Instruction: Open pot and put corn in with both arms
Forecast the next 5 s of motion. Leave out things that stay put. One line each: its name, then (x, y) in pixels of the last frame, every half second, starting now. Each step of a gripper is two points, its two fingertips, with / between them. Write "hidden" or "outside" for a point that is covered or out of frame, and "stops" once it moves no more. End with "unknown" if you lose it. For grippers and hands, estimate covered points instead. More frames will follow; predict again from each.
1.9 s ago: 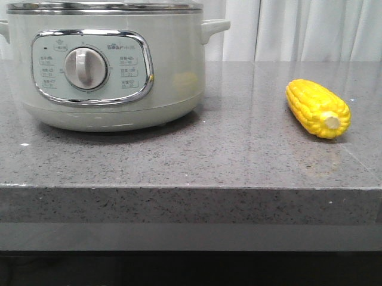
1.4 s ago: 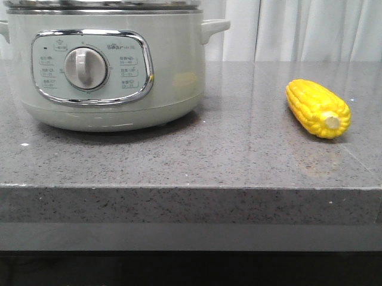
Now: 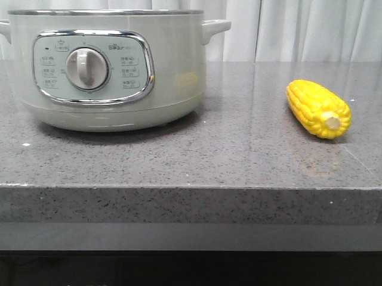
yellow corn cob: (317, 109) (317, 109) (317, 108) (300, 9) hidden hidden hidden hidden hidden hidden hidden
robot's right gripper: outside (325, 73)/(369, 81) (302, 93)/(330, 99) (290, 4)/(313, 11) outside (118, 2)/(150, 9) outside outside outside outside outside

